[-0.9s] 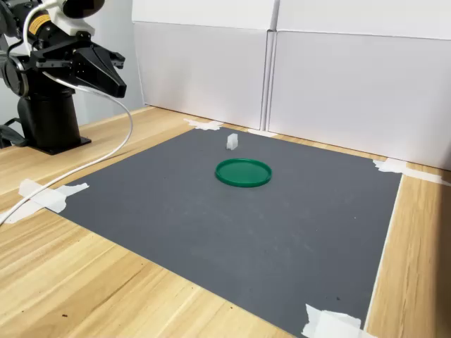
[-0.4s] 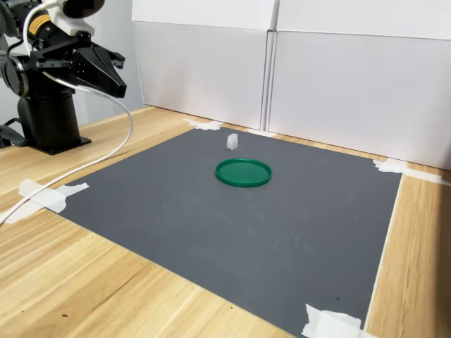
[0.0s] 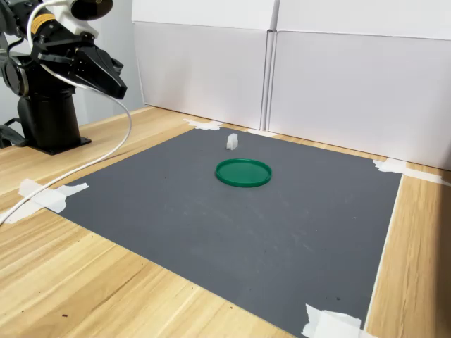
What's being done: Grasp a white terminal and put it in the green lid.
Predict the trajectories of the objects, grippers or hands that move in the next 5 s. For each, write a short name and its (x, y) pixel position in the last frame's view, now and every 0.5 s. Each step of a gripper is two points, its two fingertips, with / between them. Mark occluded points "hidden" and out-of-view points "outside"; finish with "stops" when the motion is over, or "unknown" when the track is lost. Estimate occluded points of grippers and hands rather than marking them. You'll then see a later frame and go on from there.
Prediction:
black robot gripper: (121, 99)/(123, 97) (130, 56)/(133, 54) (161, 13)/(164, 12) (186, 24)/(180, 23) (210, 34)/(196, 34) (234, 44)/(212, 45) (240, 45)/(216, 44) (242, 89)/(219, 84) (236, 114)/(213, 107) (239, 137)/(217, 128) (241, 145)/(220, 135)

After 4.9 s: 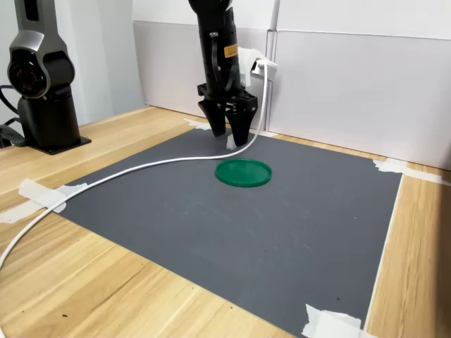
white terminal: (232, 142) (232, 142) (232, 142) (233, 142) (243, 122) (249, 111) (246, 137) (244, 159) (243, 161) (242, 163) (241, 164)
black robot gripper: (241, 145)/(219, 135) (240, 143)/(224, 136) (237, 148)/(223, 142) (235, 147)/(229, 144) (245, 127)/(240, 125) (250, 117)/(246, 114) (248, 142)/(243, 139) (246, 163)/(241, 159) outside outside outside

